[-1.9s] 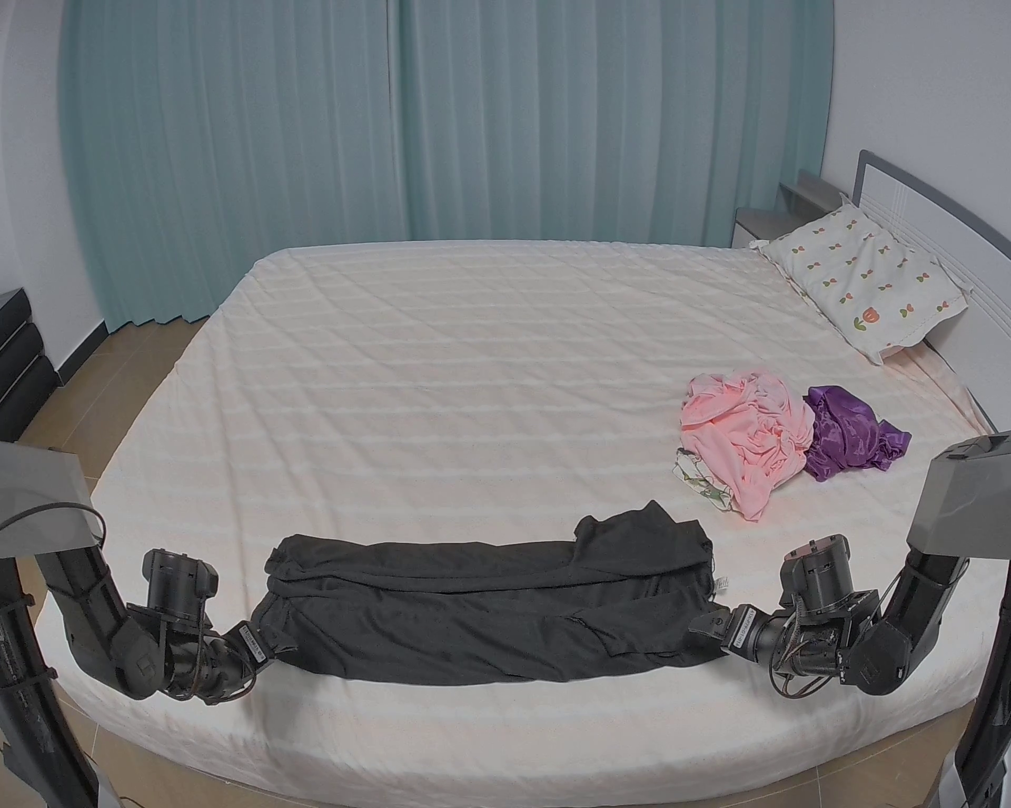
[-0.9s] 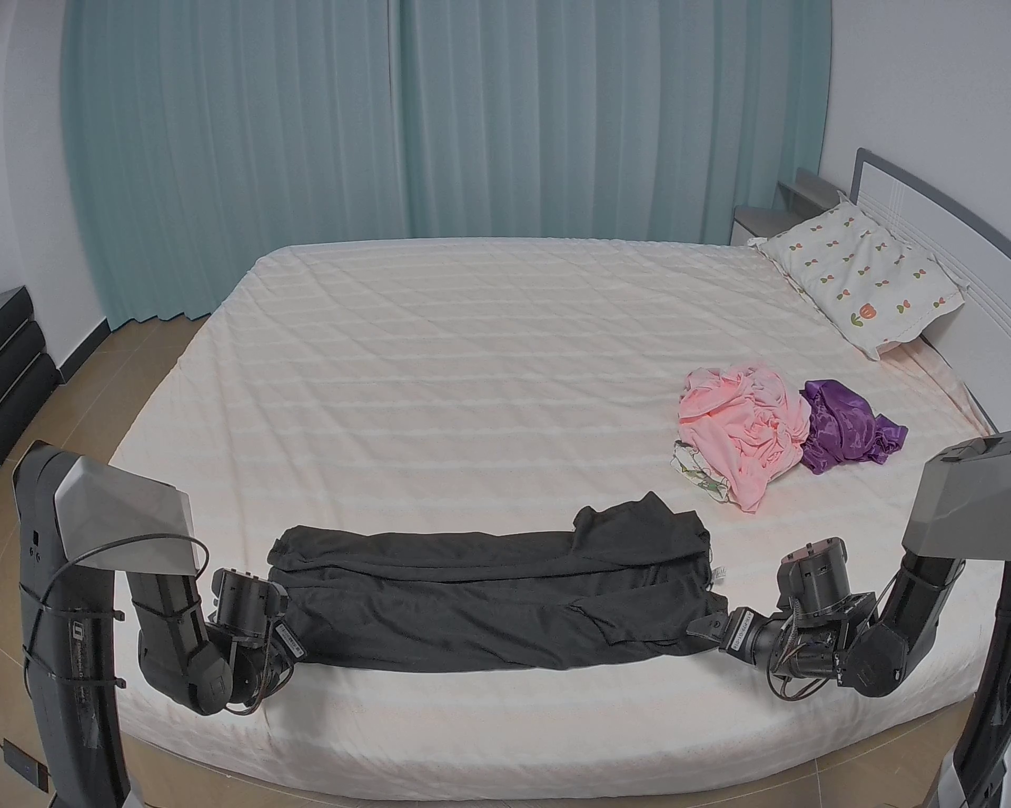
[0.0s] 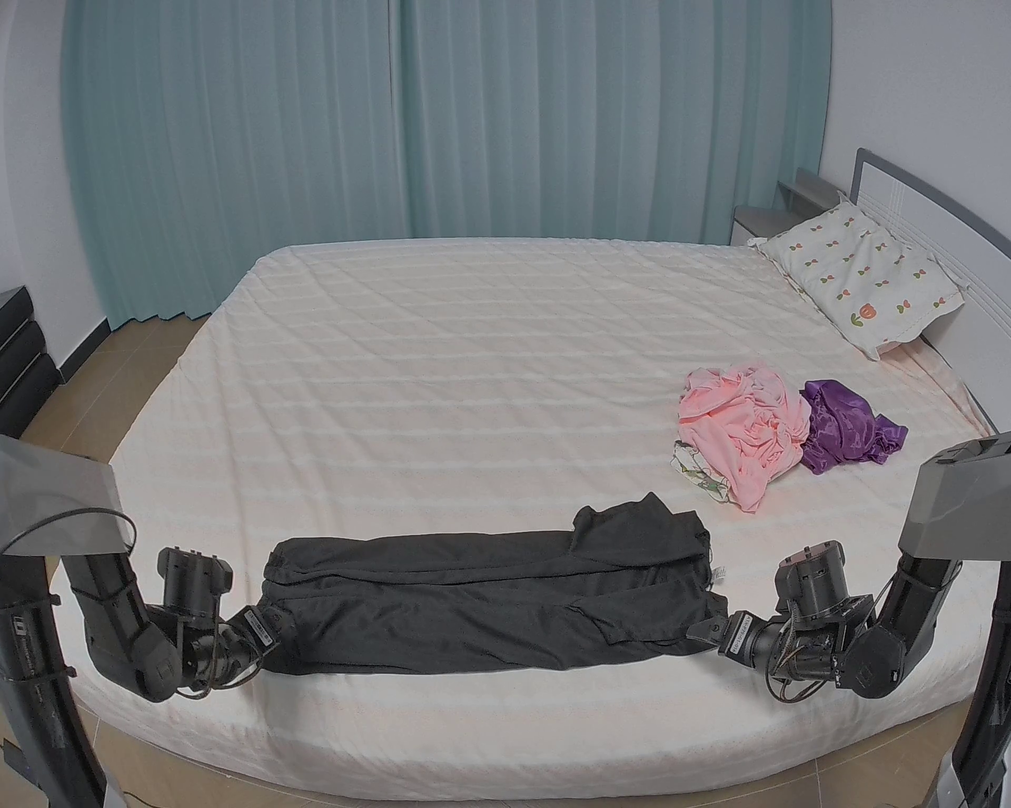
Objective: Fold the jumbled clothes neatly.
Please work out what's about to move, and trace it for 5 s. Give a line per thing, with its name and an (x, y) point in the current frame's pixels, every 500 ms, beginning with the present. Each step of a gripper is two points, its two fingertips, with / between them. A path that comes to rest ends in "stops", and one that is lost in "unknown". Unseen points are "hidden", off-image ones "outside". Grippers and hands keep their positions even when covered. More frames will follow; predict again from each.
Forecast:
robot's left gripper: (240, 658)/(290, 619) (242, 613)/(299, 595) (273, 611)/(279, 610) (251, 603)/(255, 601) (240, 596)/(294, 579) (277, 592)/(299, 586) (280, 589)/(283, 588) (256, 575)/(259, 575) stops
robot's right gripper: (693, 629)/(747, 657) (692, 631)/(747, 658) (692, 632)/(747, 660) (692, 633)/(747, 660) (692, 633)/(747, 660) (691, 629)/(746, 657) (692, 619)/(745, 648) (682, 585)/(736, 603) (661, 571)/(711, 581) (656, 574)/(687, 579) (683, 571)/(686, 572)

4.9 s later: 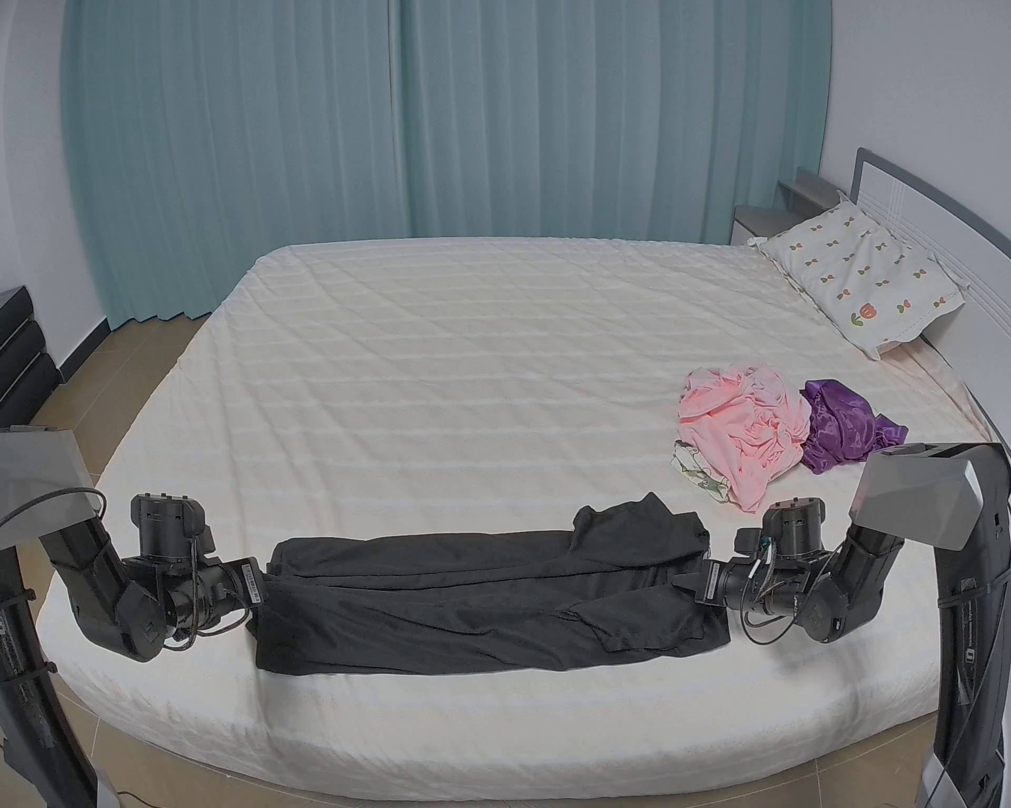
robot's left gripper: (253, 577)/(257, 576) (244, 586)/(247, 585) (224, 610)/(228, 610) (218, 641)/(222, 640) (217, 603)/(220, 602) (236, 582)/(240, 581) (250, 585)/(253, 584) (266, 582)/(269, 582) (267, 583)/(275, 582) (228, 576)/(285, 561) (219, 564)/(276, 544)
robot's right gripper: (679, 575)/(681, 576) (705, 564)/(707, 564) (733, 584)/(735, 584) (738, 576)/(740, 576) (724, 552)/(726, 552) (706, 547)/(707, 547) (693, 552)/(695, 553) (695, 559)/(697, 559) (694, 566)/(699, 568) (697, 544)/(736, 567) (708, 562)/(743, 591)

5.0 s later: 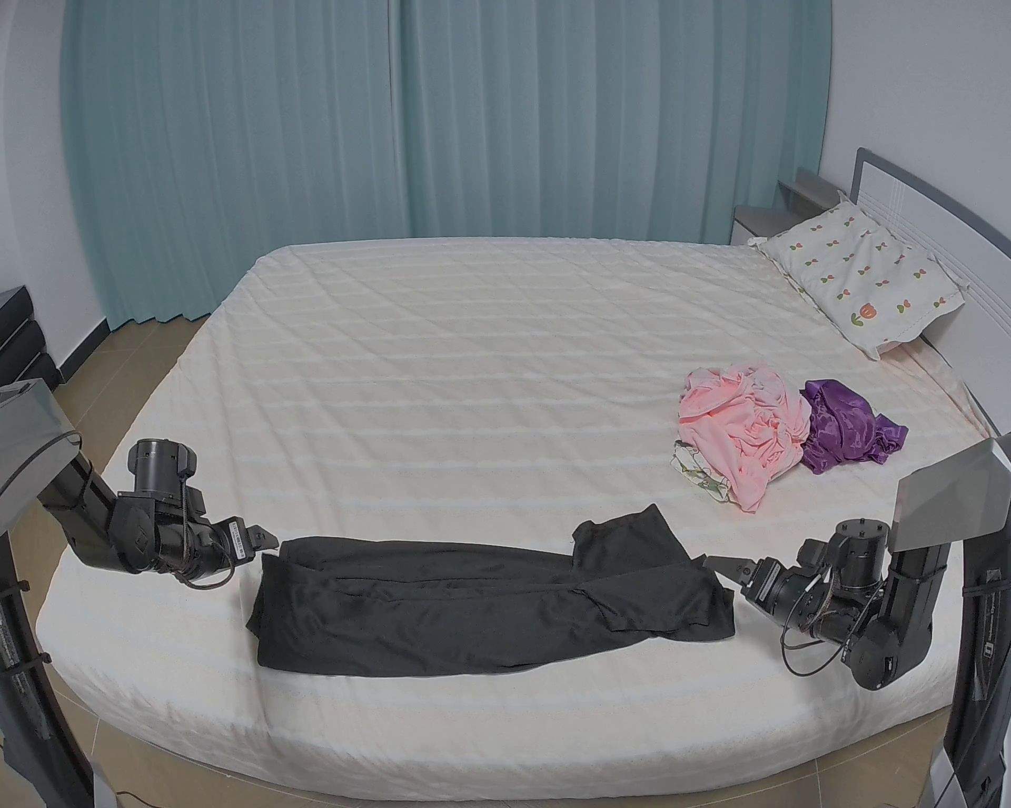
black garment: (494, 604) (494, 604) (494, 604) (494, 604) (494, 605) (487, 607) (469, 604) (463, 602) (452, 601) (432, 599) (413, 597)
robot's left gripper: (219, 564)/(276, 544) (230, 574)/(284, 552) (264, 570)/(318, 556) (273, 579)/(328, 568) (295, 583)/(300, 582) (276, 568)/(280, 567) (238, 548)/(243, 547) (237, 546)/(242, 544) (296, 542)/(301, 540) (346, 544)/(351, 542) (398, 535)/(404, 533)
robot's right gripper: (708, 562)/(743, 591) (703, 585)/(738, 613) (694, 599)/(731, 626) (690, 605)/(728, 631) stops

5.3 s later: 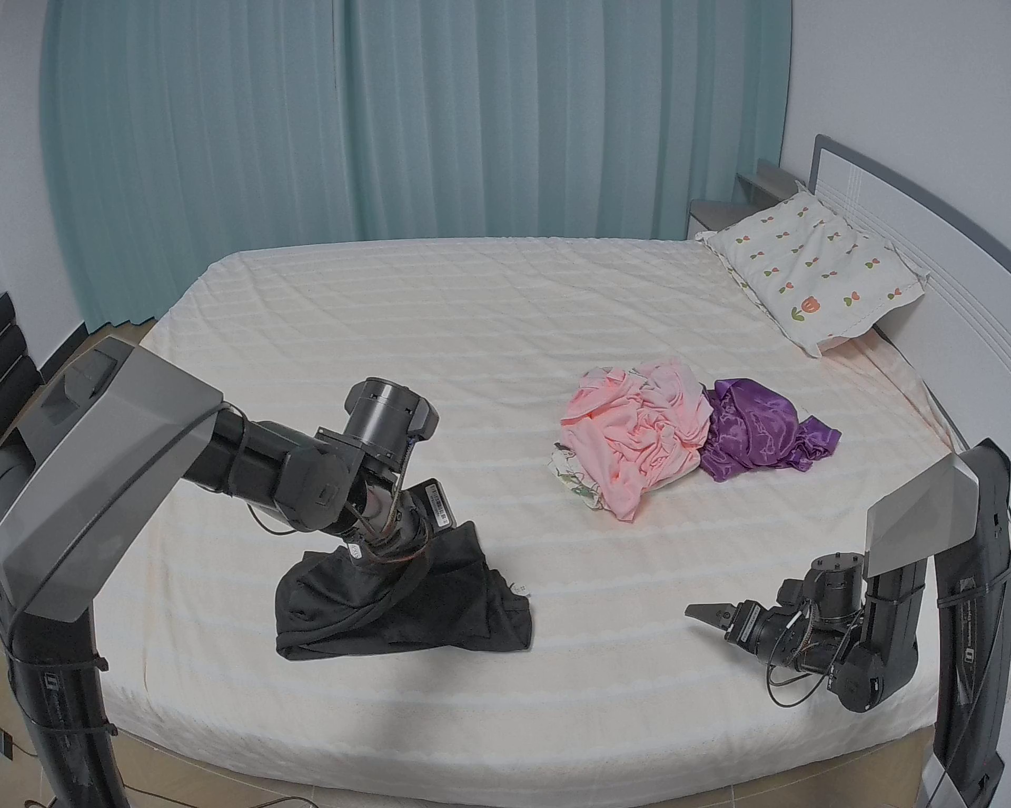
black garment: (401, 597) (369, 601) (374, 601) (378, 601) (393, 603) (463, 608) (493, 614) (523, 621) (553, 628) (557, 648) (558, 651)
robot's left gripper: (427, 537)/(432, 534) (438, 540)/(449, 535) (415, 559)/(485, 519) (343, 567)/(405, 518) (291, 577)/(337, 519) (259, 585)/(297, 524) (256, 587)/(291, 526) (256, 596)/(291, 536) (259, 601)/(296, 545) (264, 611)/(303, 557) (265, 612)/(303, 558)
robot's right gripper: (690, 607)/(727, 633) (689, 609)/(727, 634) (689, 610)/(727, 635) (688, 610)/(726, 635) (688, 610)/(726, 635) (690, 588)/(728, 614) (647, 577)/(691, 596) (589, 577)/(643, 585) (530, 573)/(593, 568) (492, 602)/(555, 592) (524, 612)/(528, 611)

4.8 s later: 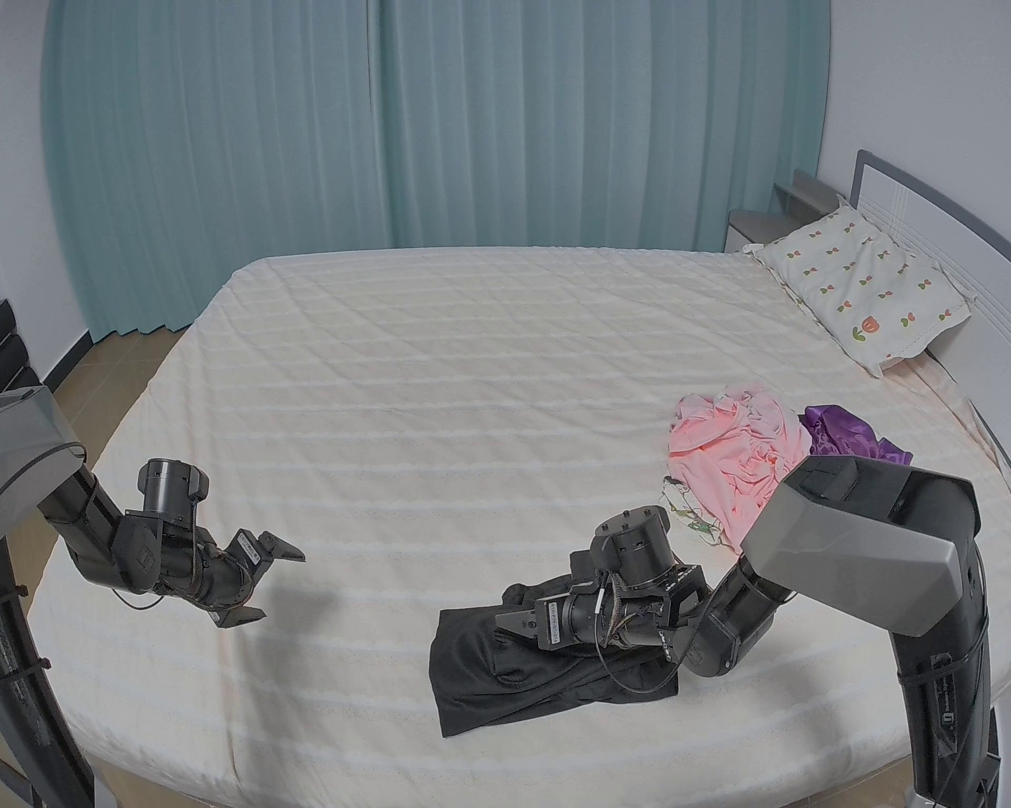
robot's right gripper: (503, 616)/(546, 607) (555, 588)/(558, 587) (620, 563)/(622, 563) (641, 548)/(643, 549) (619, 553)/(668, 559) (623, 609)/(668, 589) (643, 628)/(647, 626) (666, 643)/(668, 642) (694, 654)/(696, 654) (674, 653)/(715, 652) (620, 588)/(665, 601)

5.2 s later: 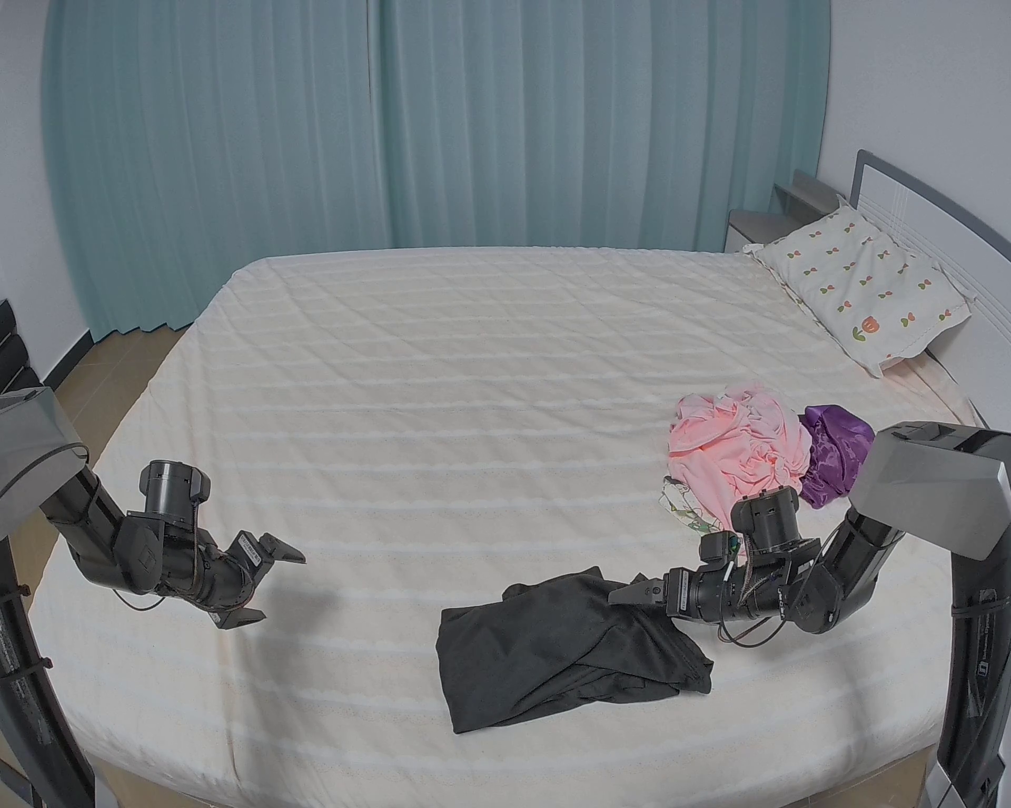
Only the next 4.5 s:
robot's right gripper: (612, 596)/(657, 607) (644, 589)/(647, 590) (656, 582)/(666, 588) (649, 591)/(690, 600) (634, 583)/(650, 590) (648, 561)/(658, 568) (650, 591)/(690, 597) (650, 667)/(677, 655) (690, 676)/(692, 675) (680, 678)/(712, 663)

